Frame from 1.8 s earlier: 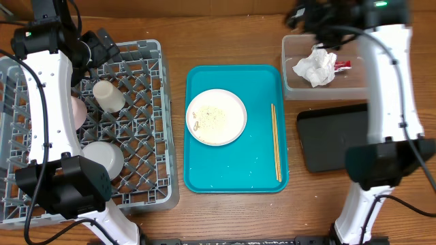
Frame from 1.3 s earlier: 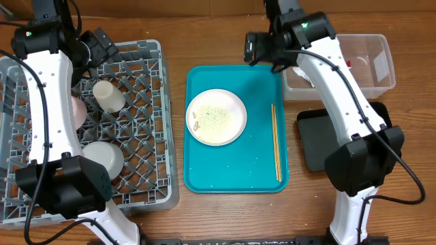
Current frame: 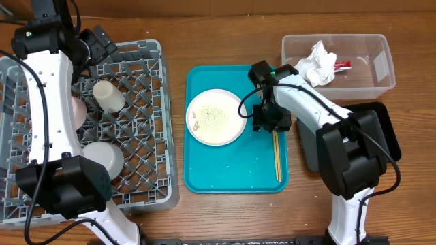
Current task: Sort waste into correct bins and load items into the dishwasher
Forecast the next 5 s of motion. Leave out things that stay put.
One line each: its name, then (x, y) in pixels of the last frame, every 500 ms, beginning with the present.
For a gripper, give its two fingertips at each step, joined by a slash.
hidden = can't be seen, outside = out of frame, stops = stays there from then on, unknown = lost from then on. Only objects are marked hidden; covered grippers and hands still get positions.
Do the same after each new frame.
wooden chopstick: (275, 142) (275, 142) (275, 142) (274, 142) (274, 142) (272, 142) (270, 138) (268, 121) (229, 93) (184, 95) (156, 102)
robot's right gripper: (261, 131)/(278, 131) (261, 133)/(278, 133) (263, 130)/(281, 129) (257, 129)/(277, 129) (256, 131)/(276, 131) (256, 130)/(273, 130) (268, 131)/(269, 131) (276, 109)/(276, 109) (229, 80)/(229, 80) (173, 83)/(173, 83) (152, 90)/(152, 90)

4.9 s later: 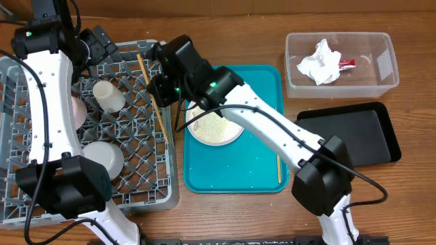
wooden chopstick: (153, 99) (171, 108) (206, 108) stops
robot's right gripper: (151, 89)/(151, 89) (150, 96)/(159, 93) (167, 86)/(179, 82) (220, 87)/(231, 80) (206, 106)/(216, 92) (194, 112)/(200, 99) (197, 112)/(202, 101) (199, 115)/(204, 104) (200, 111)/(204, 103) stops

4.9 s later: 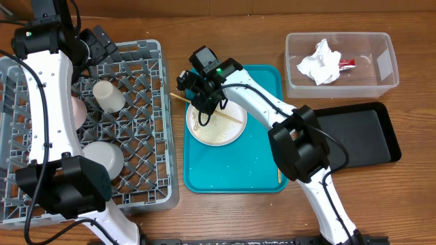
wooden chopstick: (206, 108) (206, 106) (206, 103) (202, 76) (171, 76) (150, 93) hidden hidden hidden hidden hidden
robot's right gripper: (199, 109)/(203, 102) (199, 105)/(201, 102) (199, 98)/(199, 98) (200, 63)/(200, 63) (163, 66)/(164, 66) (151, 84)/(151, 84) (147, 81)/(161, 84) (200, 49)/(218, 53) (261, 79)/(276, 80) (270, 122)/(282, 122) (272, 133)/(285, 133)

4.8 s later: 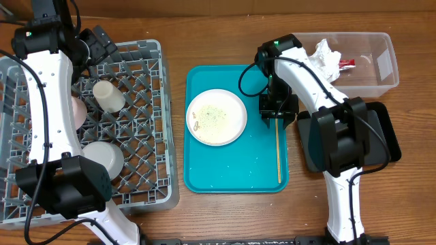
wooden chopstick: (277, 144) (277, 144) (277, 144) (277, 144) (274, 142) (270, 133) (267, 117) (223, 96) (176, 85) (153, 110) (152, 110)
robot's right gripper: (271, 128)/(285, 128) (271, 132)/(280, 132) (274, 129)/(284, 128) (273, 133)/(282, 132) (275, 128)/(276, 128) (271, 119)/(272, 119) (270, 107)/(270, 107) (223, 63)/(223, 63) (170, 72)/(170, 72) (148, 88)/(153, 87) (160, 82)/(181, 81)

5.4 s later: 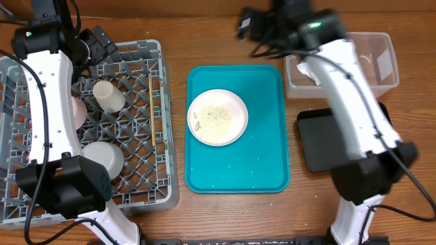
pale pink plate with food scraps: (217, 118) (217, 118) (217, 118) (217, 118) (217, 118) (217, 118) (217, 118) (220, 118) (232, 117) (243, 118) (245, 118)
robot's left gripper: (81, 71)/(110, 48) (82, 71)/(110, 47) (160, 57)/(191, 46) (220, 79)/(253, 87) (134, 72)/(167, 67) (88, 90)/(117, 71) (89, 84)/(117, 65) stops
robot's right gripper: (244, 26)/(278, 36) (348, 10)/(380, 32) (391, 14)/(422, 40) (391, 14)/(422, 40) (391, 14)/(422, 40) (329, 17)/(356, 36) (258, 86)/(258, 86) (238, 113)/(238, 113) (260, 117)/(260, 117) (267, 99)/(269, 99) (199, 101)/(225, 96)

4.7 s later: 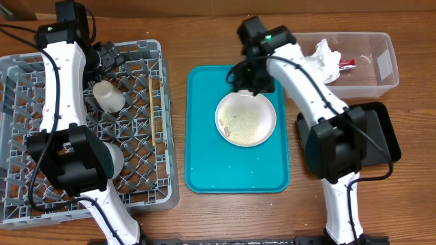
pale pink plate with food scraps: (245, 118) (245, 118) (245, 118) (243, 120) (238, 119) (233, 106) (250, 102) (285, 97) (327, 101) (357, 97) (357, 96)
robot's right gripper: (232, 92)/(257, 92) (198, 114)/(219, 106) (207, 130)/(223, 123) (213, 133)/(219, 131) (215, 129)/(215, 129) (208, 114)/(208, 114) (217, 110)/(218, 110) (254, 99)/(254, 99) (303, 85)/(303, 85) (347, 67)/(347, 67) (362, 67)/(362, 67)

